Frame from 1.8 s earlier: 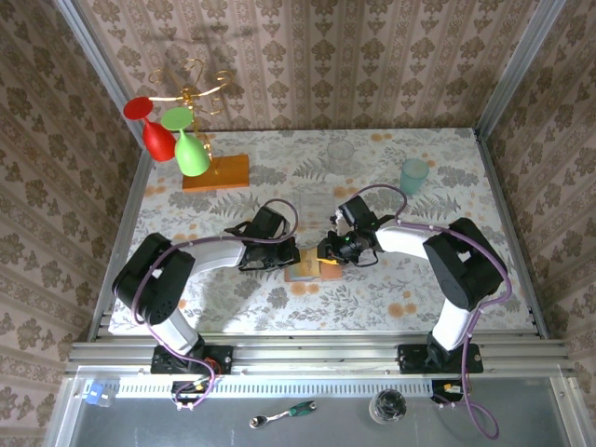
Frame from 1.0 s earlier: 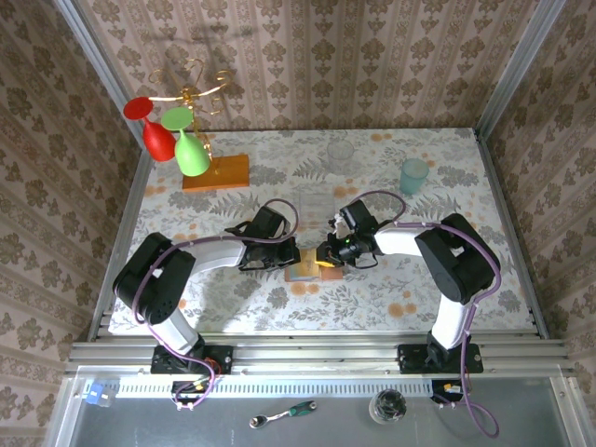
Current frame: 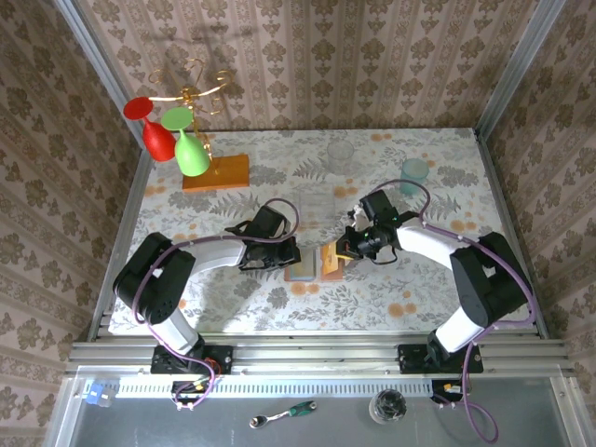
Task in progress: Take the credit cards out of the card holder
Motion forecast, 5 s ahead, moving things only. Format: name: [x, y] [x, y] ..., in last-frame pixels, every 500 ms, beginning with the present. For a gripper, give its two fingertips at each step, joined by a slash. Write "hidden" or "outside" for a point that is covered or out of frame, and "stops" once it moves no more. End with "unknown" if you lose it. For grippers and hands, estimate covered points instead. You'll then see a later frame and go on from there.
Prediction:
gold credit card: [330, 258] [335, 233] [326, 211] [319, 202] [319, 213] [319, 220] stops
robot's left gripper: [299, 260]/[299, 259] [299, 254]/[301, 254] [285, 251]/[288, 249] [271, 253]/[275, 251] [265, 254]/[269, 252] [262, 257]/[267, 254] [262, 259]/[266, 257] [262, 259]/[266, 257] [263, 259]/[267, 256] [263, 259]/[268, 256] [270, 258]/[274, 256]
robot's right gripper: [336, 253]/[336, 253] [339, 229]/[340, 229] [328, 208]/[329, 207] [318, 198]/[318, 198] [320, 212]/[320, 212] [319, 219]/[319, 218] [318, 222]/[318, 217] [320, 202]/[320, 198] [320, 207]/[321, 206] stops

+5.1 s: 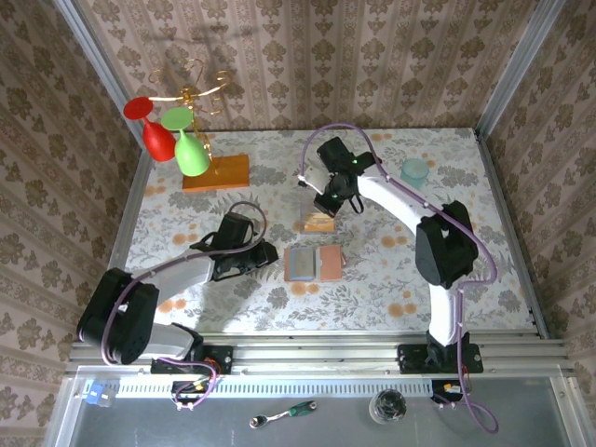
robot's left gripper: [273, 258]/[277, 256] [284, 259]/[287, 258] [288, 262]/[288, 262] [287, 265]/[287, 265] [287, 266]/[287, 265] [286, 266]/[287, 266] [286, 266]/[287, 266] [287, 259]/[290, 257] [296, 256]/[301, 253] [300, 258]/[303, 256] [302, 256]/[305, 255]
robot's right gripper: [319, 207]/[320, 206] [315, 232]/[317, 231] [316, 257]/[324, 258] [300, 254]/[310, 257] [299, 259]/[308, 262] [302, 261]/[311, 263] [306, 261]/[315, 263] [308, 262]/[316, 264] [308, 263]/[317, 265] [308, 264]/[317, 266] [312, 260]/[321, 262]

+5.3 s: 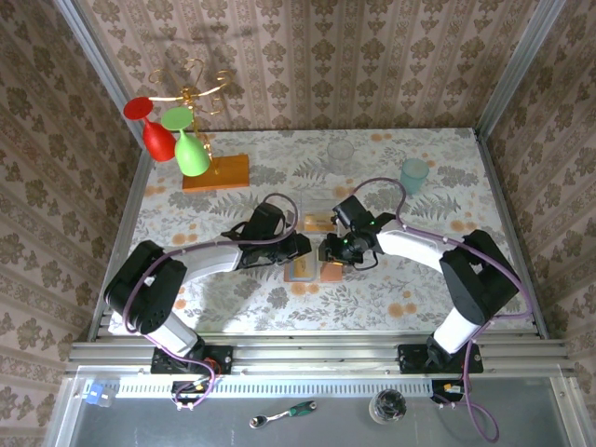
robot's left gripper: [307, 251]/[312, 249] [319, 253]/[326, 249] [325, 255]/[334, 251] [325, 255]/[334, 251] [324, 256]/[333, 252] [320, 258]/[329, 253] [320, 251]/[329, 246] [310, 241]/[319, 237] [285, 257]/[291, 254] [289, 258]/[290, 258] [290, 262]/[290, 261]
robot's right gripper: [322, 258]/[331, 260] [339, 259]/[350, 260] [345, 261]/[357, 262] [345, 265]/[361, 266] [343, 267]/[360, 266] [342, 269]/[361, 265] [341, 267]/[360, 263] [335, 256]/[354, 253] [313, 252]/[329, 252] [299, 259]/[311, 262] [296, 259]/[308, 262]

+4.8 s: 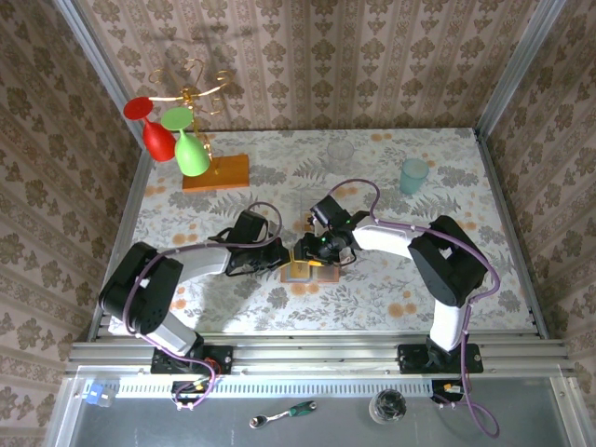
gold credit card: [299, 264] [299, 264] [302, 264] [304, 264] [304, 264] [304, 264] [304, 264] [304, 264] [304, 264] [315, 262] [322, 258]
robot's right gripper: [296, 259]/[308, 262] [297, 261]/[309, 263] [301, 261]/[313, 263] [306, 257]/[318, 259] [310, 257]/[321, 260] [308, 256]/[318, 259] [308, 261]/[317, 264] [308, 260]/[313, 262] [311, 261]/[313, 261] [320, 255]/[321, 255] [327, 253]/[327, 254]

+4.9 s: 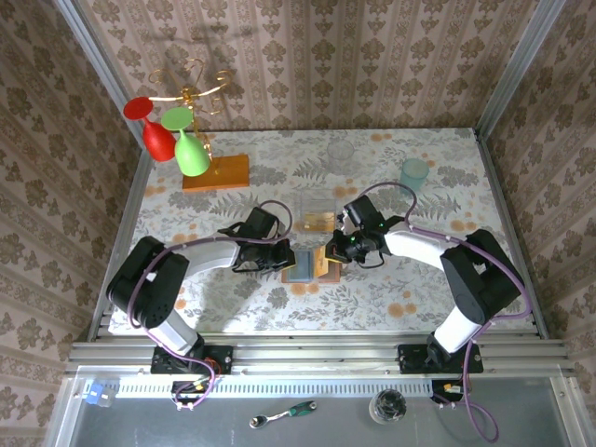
gold credit card: [321, 262] [325, 244] [326, 227] [325, 214] [322, 208] [321, 208] [321, 213] [319, 217] stops
robot's left gripper: [294, 263]/[294, 263] [289, 253]/[292, 251] [278, 255]/[282, 253] [276, 258]/[279, 256] [271, 259]/[275, 257] [265, 264]/[269, 262] [265, 263]/[269, 261] [277, 257]/[280, 255] [285, 260]/[286, 259] stops
robot's right gripper: [326, 256]/[327, 256] [329, 239]/[329, 239] [331, 223]/[331, 222] [323, 205]/[324, 205] [318, 203]/[319, 202] [319, 207]/[319, 206] [322, 208]/[322, 205] [323, 215]/[325, 210] [314, 230]/[319, 228] [310, 240]/[316, 240] [302, 251]/[309, 252]

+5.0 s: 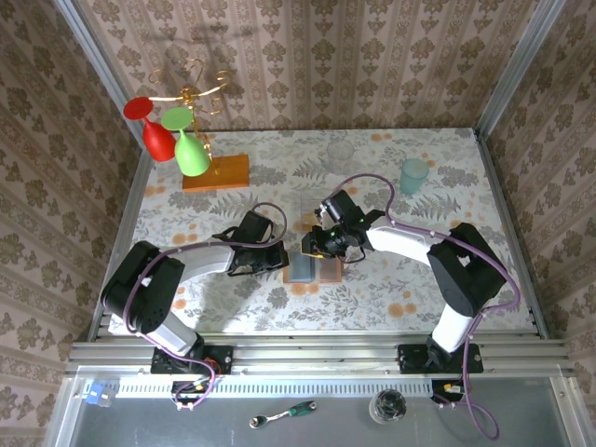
robot's left gripper: [287, 263]/[287, 262] [286, 264]/[286, 264] [283, 262]/[284, 262] [282, 266]/[283, 266] [282, 268]/[283, 267] [280, 265]/[281, 265] [281, 265]/[281, 265] [281, 265]/[281, 265] [280, 259]/[283, 258] [293, 258]/[299, 255] [296, 262]/[302, 259]
robot's right gripper: [302, 251]/[309, 252] [301, 254]/[308, 256] [299, 261]/[305, 262] [298, 262]/[306, 264] [298, 264]/[306, 266] [297, 260]/[305, 262] [297, 261]/[304, 263] [304, 263]/[311, 265] stops

